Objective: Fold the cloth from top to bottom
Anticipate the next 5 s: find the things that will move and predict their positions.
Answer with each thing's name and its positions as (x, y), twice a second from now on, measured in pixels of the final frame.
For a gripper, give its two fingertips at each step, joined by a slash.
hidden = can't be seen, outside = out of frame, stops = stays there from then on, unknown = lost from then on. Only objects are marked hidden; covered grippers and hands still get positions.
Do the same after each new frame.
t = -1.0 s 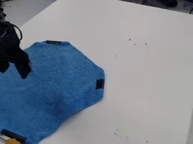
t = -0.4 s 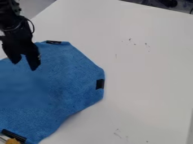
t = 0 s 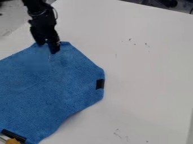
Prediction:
blue cloth: (43, 87) (43, 87) (43, 87) (43, 87) (43, 87) (43, 85) (44, 79) (44, 77) (42, 83) (40, 90) (40, 91)
black gripper: (40, 45)/(53, 54) (59, 35)/(69, 44) (60, 34)/(68, 43) (53, 38)/(61, 46) (51, 42)/(57, 47) (51, 43)/(54, 45) (55, 36)/(57, 37) (45, 37)/(48, 37) (38, 59)/(42, 59) (33, 85)/(38, 85) (24, 93)/(35, 98)

